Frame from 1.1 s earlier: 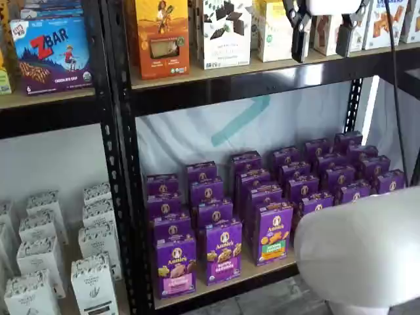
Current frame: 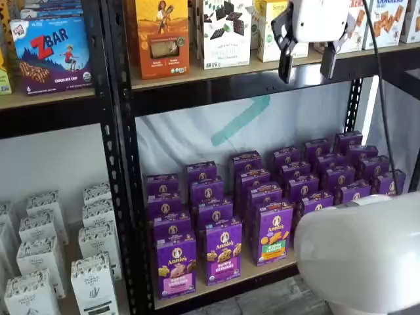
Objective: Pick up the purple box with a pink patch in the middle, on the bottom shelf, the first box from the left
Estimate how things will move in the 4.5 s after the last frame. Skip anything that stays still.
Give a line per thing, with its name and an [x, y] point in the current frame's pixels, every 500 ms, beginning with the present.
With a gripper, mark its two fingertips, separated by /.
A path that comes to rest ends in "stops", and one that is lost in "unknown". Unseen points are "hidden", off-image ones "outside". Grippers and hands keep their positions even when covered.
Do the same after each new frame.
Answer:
white gripper with black fingers: [285, 83]/[327, 78] [278, 119]/[318, 113] [273, 144]/[311, 136] [267, 162]/[301, 155] [264, 183]/[296, 175] [259, 203]/[290, 196] [250, 221]/[281, 212] [236, 236]/[267, 227] [226, 246]/[257, 238] [213, 253]/[243, 246]

